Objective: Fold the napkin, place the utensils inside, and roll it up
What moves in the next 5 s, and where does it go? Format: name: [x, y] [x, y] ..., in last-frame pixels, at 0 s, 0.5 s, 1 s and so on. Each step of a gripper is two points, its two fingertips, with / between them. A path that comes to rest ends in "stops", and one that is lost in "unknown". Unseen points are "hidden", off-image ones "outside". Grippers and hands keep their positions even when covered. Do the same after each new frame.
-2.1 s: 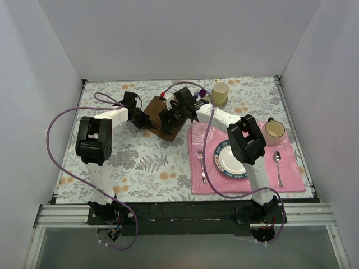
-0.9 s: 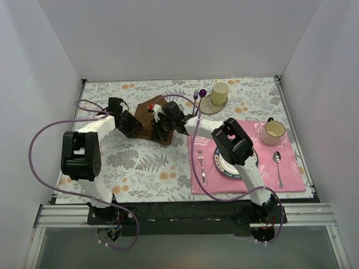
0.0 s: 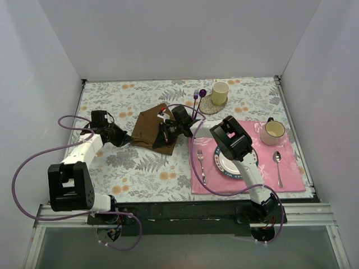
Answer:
brown napkin: [154, 129] [154, 129] [155, 129] [158, 128] [160, 128] stops
robot's left gripper: [133, 139]/[133, 138] [136, 144]/[137, 143] [126, 140]/[134, 129] [143, 151]/[149, 140] [147, 147]/[150, 140] [148, 142]/[149, 141] [148, 145]/[149, 144] stops
robot's right gripper: [153, 147]/[153, 147] [153, 147]/[153, 147] [154, 145]/[154, 145] [154, 144]/[154, 144] [154, 143]/[154, 143] [154, 142]/[154, 142] [158, 141]/[165, 135] [154, 156]/[159, 143] [152, 151]/[156, 141] [154, 154]/[157, 144] [155, 150]/[155, 150]

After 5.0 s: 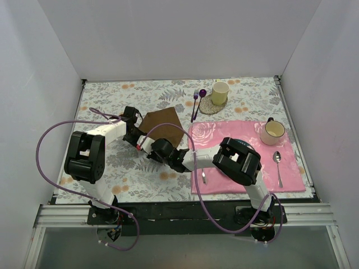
robot's left gripper: [148, 148]/[149, 146] [133, 138]/[143, 124] [139, 142]/[147, 132] [144, 154]/[150, 142] [146, 150]/[149, 142] [146, 145]/[148, 142] [146, 144]/[148, 141] [146, 145]/[148, 142] [146, 146]/[148, 144] [146, 146]/[148, 144] [140, 148]/[149, 136]
robot's right gripper: [155, 150]/[155, 150] [153, 150]/[153, 150] [154, 148]/[154, 148] [154, 148]/[154, 148] [154, 148]/[154, 148] [154, 148]/[154, 148] [151, 144]/[156, 138] [151, 156]/[154, 146] [151, 151]/[154, 142] [151, 148]/[152, 145] [151, 146]/[151, 146]

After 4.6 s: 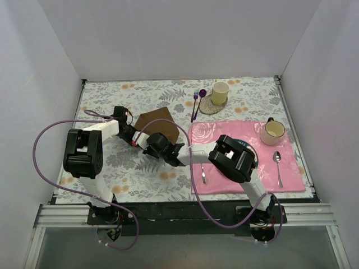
brown napkin: [157, 129] [154, 131] [153, 132] [154, 134] [155, 135] [156, 134] [154, 132] [148, 131] [148, 135] [152, 143] [154, 144]
robot's left gripper: [146, 146]/[148, 143] [137, 145]/[147, 132] [137, 150]/[146, 138] [140, 145]/[143, 141] [142, 143]/[145, 140] [145, 141]/[147, 139] [143, 142]/[145, 139] [135, 143]/[141, 135] [127, 147]/[136, 134] [134, 151]/[144, 138] [137, 151]/[146, 142]
robot's right gripper: [152, 146]/[152, 146] [151, 146]/[151, 146] [149, 146]/[149, 146] [150, 151]/[150, 151] [148, 148]/[152, 146] [147, 154]/[151, 143] [149, 147]/[151, 144] [142, 141]/[142, 141] [143, 146]/[143, 146] [147, 153]/[147, 153] [148, 152]/[148, 152]

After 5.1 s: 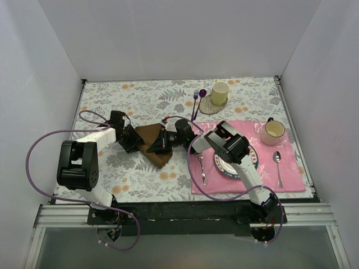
robot's left gripper: [138, 149]/[144, 143] [141, 146]/[144, 144] [143, 145]/[145, 143] [143, 146]/[146, 143] [143, 145]/[146, 143] [135, 146]/[146, 136] [131, 144]/[141, 132] [140, 146]/[146, 140] [141, 144]/[145, 140] stops
robot's right gripper: [148, 152]/[148, 152] [150, 151]/[155, 149] [145, 158]/[152, 149] [145, 158]/[151, 149] [148, 152]/[153, 146] [149, 147]/[149, 147] [151, 146]/[151, 146] [151, 150]/[151, 150] [151, 150]/[155, 148] [146, 156]/[153, 143] [151, 153]/[156, 144]

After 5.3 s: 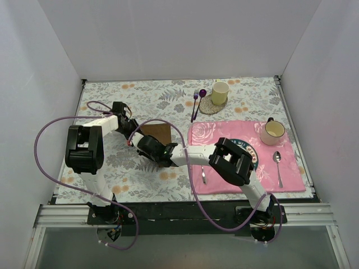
brown napkin: [156, 142] [153, 142] [149, 142] [150, 142] [151, 142] [151, 141] [151, 141] [150, 139] [150, 138] [149, 140] [150, 143]
robot's left gripper: [144, 143]/[147, 140] [138, 142]/[147, 135] [128, 135]/[140, 124] [136, 148]/[146, 138] [138, 141]/[142, 139] [139, 139]/[143, 136] [140, 138]/[144, 136] [141, 138]/[144, 136] [135, 140]/[147, 131] [131, 141]/[144, 130] [134, 143]/[145, 134]
robot's right gripper: [152, 151]/[154, 147] [151, 147]/[151, 147] [148, 149]/[148, 149] [149, 149]/[149, 149] [149, 149]/[151, 149] [151, 151]/[157, 147] [146, 154]/[156, 141] [146, 153]/[153, 142] [151, 144]/[151, 144] [151, 144]/[151, 144] [150, 149]/[151, 149]

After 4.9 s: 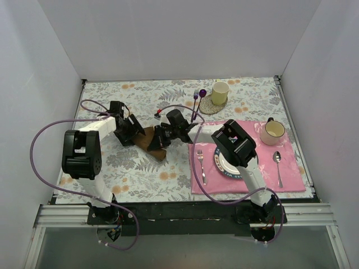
robot's left gripper: [134, 143]/[145, 134] [136, 142]/[142, 137] [137, 141]/[143, 137] [138, 141]/[143, 138] [138, 141]/[143, 137] [131, 139]/[145, 129] [134, 142]/[148, 133] [137, 138]/[142, 135] stops
robot's right gripper: [149, 149]/[149, 149] [151, 149]/[151, 149] [148, 149]/[156, 143] [142, 158]/[149, 145] [147, 154]/[149, 151] [149, 149]/[150, 147] [152, 148]/[154, 148] [153, 150]/[156, 150] [150, 152]/[158, 144] [144, 155]/[152, 143] [147, 153]/[150, 149]

